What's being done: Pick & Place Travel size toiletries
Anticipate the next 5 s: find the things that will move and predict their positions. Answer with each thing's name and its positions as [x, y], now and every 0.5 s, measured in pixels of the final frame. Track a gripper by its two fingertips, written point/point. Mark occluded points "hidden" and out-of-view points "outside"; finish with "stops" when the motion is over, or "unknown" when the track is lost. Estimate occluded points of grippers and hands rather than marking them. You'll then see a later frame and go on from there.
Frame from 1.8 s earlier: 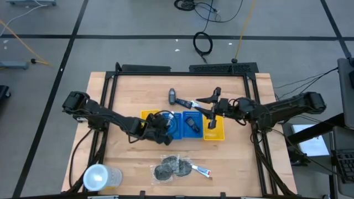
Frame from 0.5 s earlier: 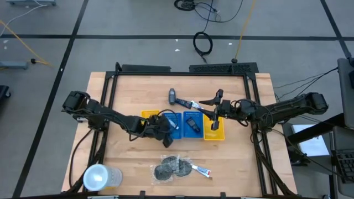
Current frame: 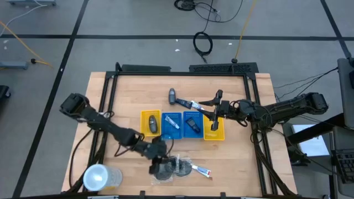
round dark pad in clear wrapper: [163, 172] [163, 172] [163, 172] [164, 173] [166, 173] [167, 174] [167, 175] [172, 166] [177, 135] [180, 119] [185, 116]
robot's left gripper: [168, 159]/[168, 163] [161, 164]/[162, 169] [159, 165]/[161, 174] [158, 162]/[159, 171] [162, 164]/[163, 174] [160, 169]/[160, 170] [162, 171]/[162, 171] [166, 163]/[166, 163] [169, 132]/[169, 132] [174, 118]/[174, 118] [179, 116]/[179, 116]
robot's right gripper: [198, 109]/[199, 103] [197, 109]/[198, 103] [197, 109]/[198, 104] [197, 109]/[198, 104] [197, 110]/[198, 104] [197, 110]/[198, 104] [197, 110]/[198, 104] [197, 111]/[198, 105] [197, 116]/[197, 110] stops

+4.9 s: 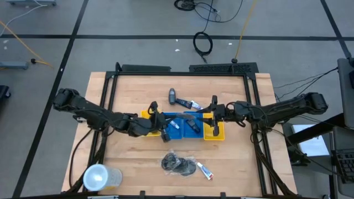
round dark pad in clear wrapper: [185, 116] [188, 116] [191, 116] [199, 115] [211, 117] [215, 125] [215, 129] stops
robot's left gripper: [178, 116]/[178, 116] [184, 117]/[184, 117] [184, 115]/[184, 115] [181, 113]/[183, 116] [179, 116]/[182, 122] [179, 116]/[182, 122] [179, 116]/[182, 122] [179, 116]/[182, 122] [180, 117]/[182, 123] [179, 138]/[180, 144] [173, 159]/[172, 165]
robot's right gripper: [196, 118]/[196, 112] [195, 119]/[195, 113] [194, 117]/[194, 116] [197, 115]/[197, 114] [215, 118]/[215, 117] [220, 127]/[220, 126] [219, 129]/[219, 128] [216, 131]/[217, 127] [216, 126]/[216, 121] [213, 129]/[213, 124] [213, 129]/[212, 124]

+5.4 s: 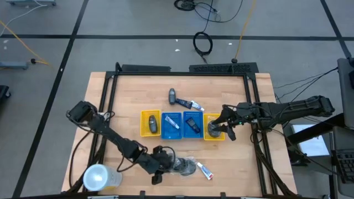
round dark pad in clear wrapper: [170, 162] [170, 161] [170, 161] [169, 160] [168, 158] [168, 156] [168, 156] [169, 156] [169, 155] [176, 143] [185, 129]
robot's left gripper: [170, 167]/[170, 173] [169, 171]/[170, 177] [169, 170]/[170, 176] [168, 170]/[169, 176] [162, 162]/[164, 167] [162, 159]/[164, 164] [165, 155]/[167, 161] [165, 157]/[166, 163] [165, 160]/[165, 160] [177, 152]/[177, 152] [187, 129]/[187, 129]

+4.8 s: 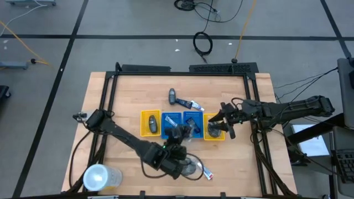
round dark pad in clear wrapper: [183, 132] [189, 124] [196, 117] [200, 114] [201, 115] [205, 117] [212, 120] [214, 124] [216, 127] stops
robot's left gripper: [183, 137]/[183, 137] [196, 123]/[196, 123] [200, 117]/[200, 117] [200, 118]/[200, 118] [199, 118]/[199, 119] [187, 118]/[188, 121] [185, 123]/[185, 127] [180, 129]/[181, 133] [181, 135]/[181, 139] [182, 136]/[182, 140] [181, 147]/[180, 151]
robot's right gripper: [210, 127]/[209, 122] [209, 121]/[208, 116] [208, 118]/[207, 113] [203, 118]/[202, 116] [203, 118]/[203, 117] [209, 117]/[209, 116] [217, 125]/[217, 125] [221, 129]/[222, 129] [222, 128]/[222, 128] [221, 128]/[222, 125] [217, 127]/[218, 123]

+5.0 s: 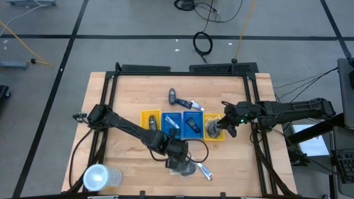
round dark pad in clear wrapper: [179, 165] [179, 165] [179, 165] [179, 165] [178, 164] [178, 162] [178, 161] [178, 153] [184, 131] [190, 115] [197, 115]
robot's left gripper: [181, 147]/[180, 151] [183, 165]/[182, 169] [185, 171]/[184, 176] [182, 168]/[182, 173] [182, 168]/[182, 172] [178, 164]/[179, 168] [177, 166]/[177, 166] [180, 159]/[180, 159] [186, 132]/[186, 132] [192, 118]/[192, 118] [199, 121]/[199, 121]
robot's right gripper: [217, 127]/[218, 123] [216, 126]/[216, 122] [215, 126]/[215, 122] [214, 125]/[214, 121] [214, 125]/[214, 121] [214, 126]/[214, 122] [214, 126]/[214, 122] [214, 125]/[214, 121] [212, 123]/[211, 119] [210, 120]/[209, 116] [205, 119]/[204, 115]

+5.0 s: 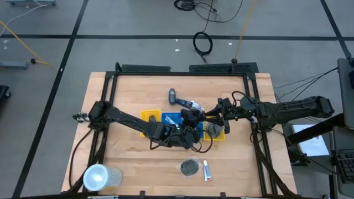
round dark pad in clear wrapper: [197, 115] [199, 116] [200, 116] [206, 118] [212, 120] [216, 123] [216, 125] [215, 127] stops
robot's left gripper: [199, 121]/[199, 121] [200, 122]/[200, 122] [199, 123]/[199, 124] [193, 120]/[193, 123] [189, 118]/[190, 121] [190, 118]/[190, 121] [189, 116]/[189, 120] [189, 120]/[190, 124] [191, 150]/[190, 153] [192, 153]/[192, 157] [193, 153]/[193, 156]
robot's right gripper: [205, 119]/[204, 115] [202, 118]/[202, 115] [203, 116]/[203, 116] [209, 113]/[209, 113] [218, 117]/[218, 116] [220, 121]/[221, 121] [221, 124]/[222, 122] [221, 125]/[222, 121] [216, 125]/[217, 121] [216, 129]/[216, 125] [216, 131]/[215, 126]

